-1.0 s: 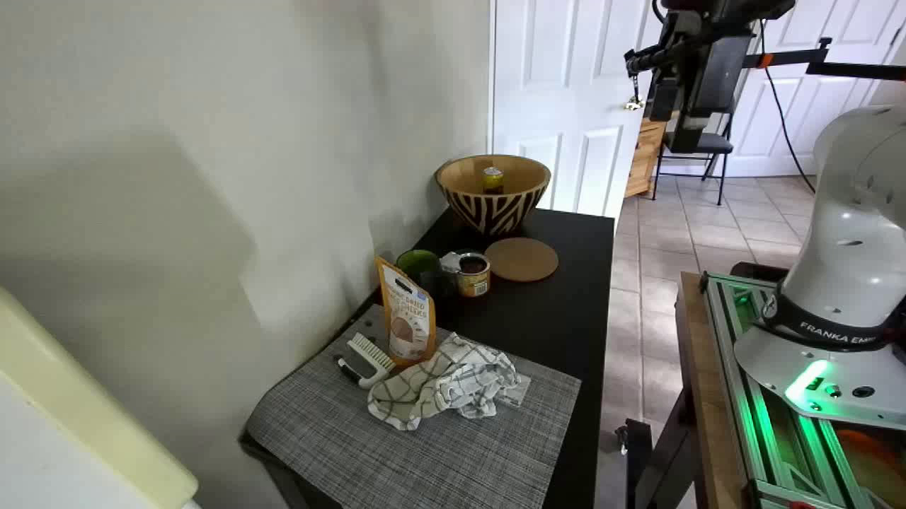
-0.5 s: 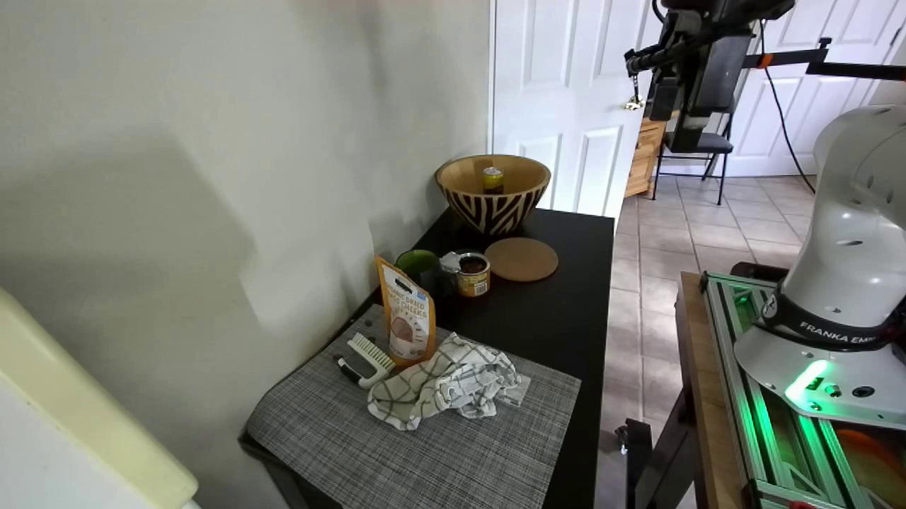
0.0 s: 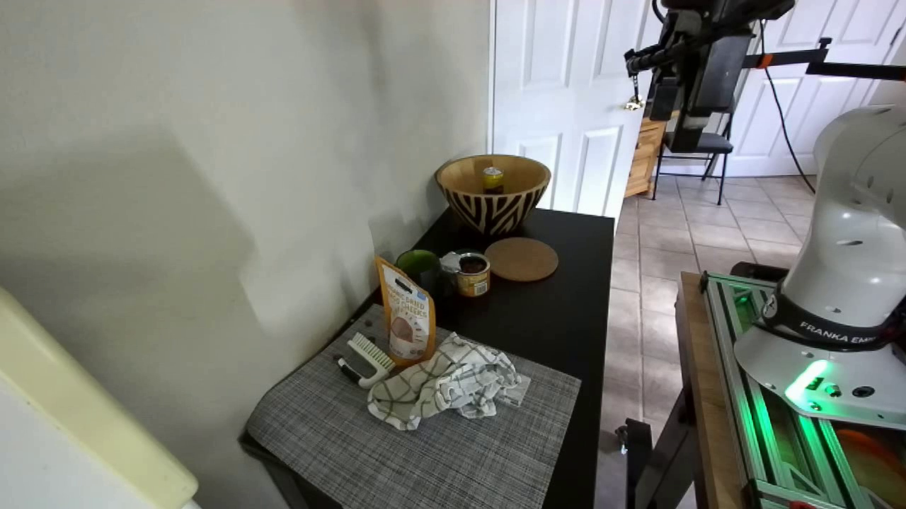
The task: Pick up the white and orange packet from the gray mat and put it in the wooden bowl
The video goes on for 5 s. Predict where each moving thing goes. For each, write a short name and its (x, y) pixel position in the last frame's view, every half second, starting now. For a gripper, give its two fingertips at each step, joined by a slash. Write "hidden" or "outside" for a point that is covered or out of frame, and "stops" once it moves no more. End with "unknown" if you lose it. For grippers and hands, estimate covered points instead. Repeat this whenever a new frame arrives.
white and orange packet: (408, 314) (408, 314) (408, 314) (408, 314) (408, 314) (408, 314) (408, 314) (407, 314) (407, 300) (414, 255) (443, 210)
gripper: (655, 121)/(675, 151) (598, 128)/(580, 152) (529, 187)/(493, 205) (472, 222)/(429, 239) (457, 230)/(413, 248) (432, 248)/(388, 265) (419, 269)/(387, 285) (407, 286)/(399, 290) (403, 281)/(402, 282) (420, 207)/(418, 207) (476, 87)/(475, 87)

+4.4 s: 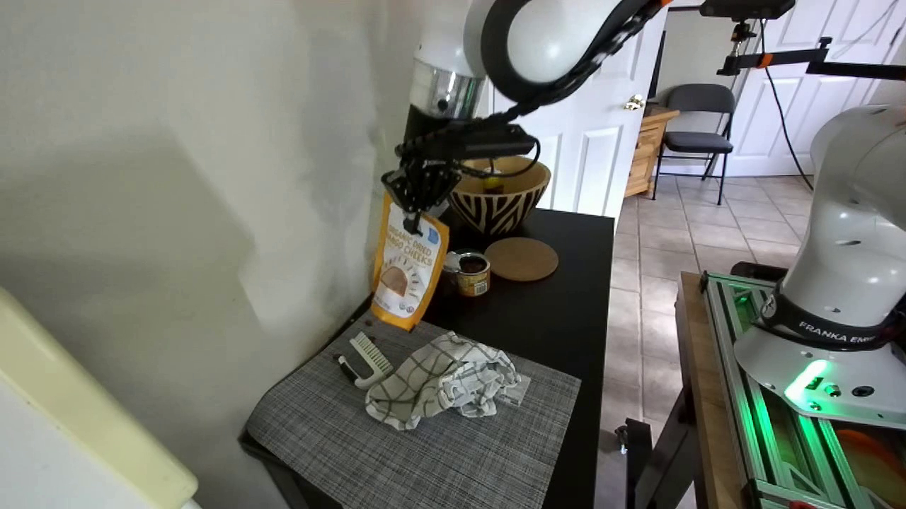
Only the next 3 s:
white and orange packet: (408, 264) (437, 219) (467, 174) (496, 132) (527, 134) (527, 143) (523, 153)
gripper: (413, 230)/(412, 230) (462, 105)/(461, 105) (479, 85)/(478, 84) (513, 94)/(511, 93) (541, 99)/(540, 99) (548, 101)/(547, 101) (533, 120)/(532, 120)

